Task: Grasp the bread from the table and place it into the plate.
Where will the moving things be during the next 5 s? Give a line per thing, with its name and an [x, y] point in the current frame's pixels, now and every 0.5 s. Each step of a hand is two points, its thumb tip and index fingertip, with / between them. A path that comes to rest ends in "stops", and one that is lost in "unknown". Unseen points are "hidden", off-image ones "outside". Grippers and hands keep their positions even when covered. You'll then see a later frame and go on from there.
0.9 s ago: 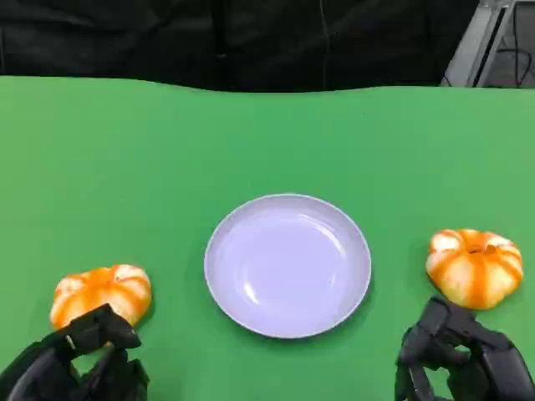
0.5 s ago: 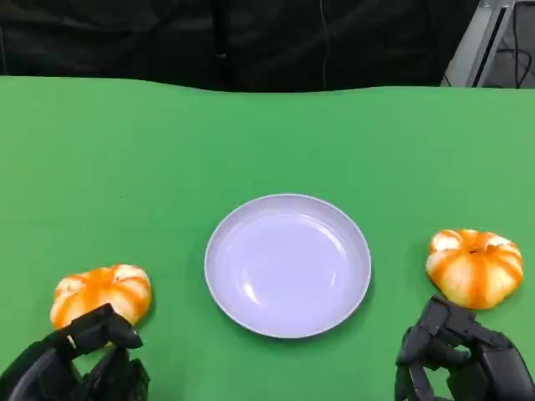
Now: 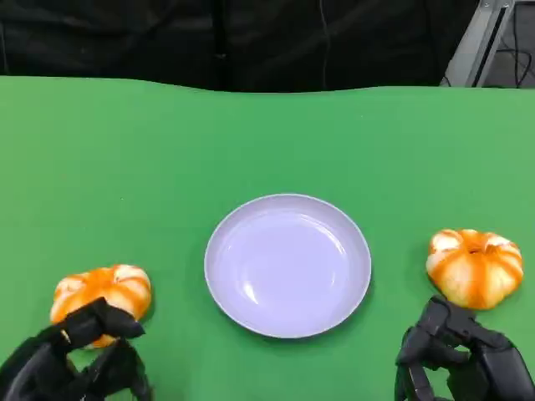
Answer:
orange-striped round bread: [101, 305] [101, 305] [101, 305] [102, 304] [103, 304] [104, 303] [112, 292] [121, 279] [168, 250] [224, 235] [271, 244]
left black robot hand: [148, 399]/[142, 332] [115, 340]/[125, 269] [110, 347]/[113, 249] [110, 346]/[112, 247] [113, 342]/[117, 258] [116, 337]/[123, 269] [126, 325]/[128, 264] [136, 311]/[134, 255] [182, 280]/[180, 223] [235, 264]/[236, 207] [280, 273]/[287, 219]

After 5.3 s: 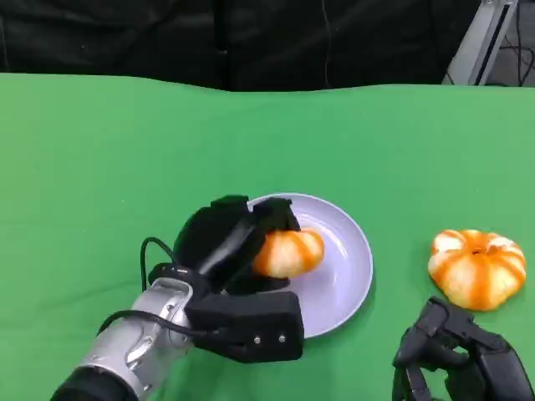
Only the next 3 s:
orange-striped round bread: [282, 253] [274, 275] [271, 279] stops
left black robot hand: [288, 282]/[299, 230] [262, 299]/[302, 226] [276, 278]/[299, 205] [238, 318]/[247, 251] [165, 390]/[168, 327] [131, 389]/[108, 353] [130, 388]/[108, 351]

